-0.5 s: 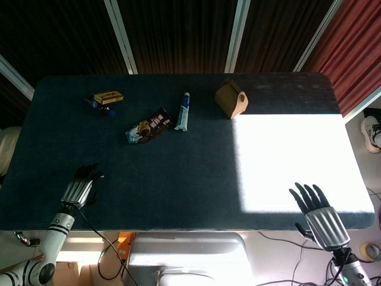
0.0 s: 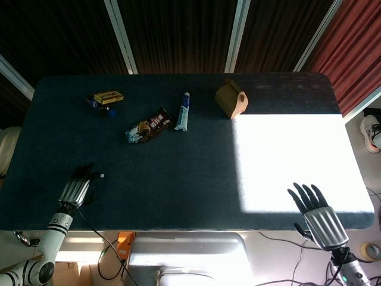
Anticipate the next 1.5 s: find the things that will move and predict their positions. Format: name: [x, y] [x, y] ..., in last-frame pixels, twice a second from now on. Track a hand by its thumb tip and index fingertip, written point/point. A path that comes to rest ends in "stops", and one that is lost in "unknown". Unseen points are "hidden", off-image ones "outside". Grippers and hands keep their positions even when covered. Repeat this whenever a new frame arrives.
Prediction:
left hand: [94, 191]/[99, 173] [95, 192]/[101, 175] [96, 195]/[102, 177] [93, 201]/[98, 180]

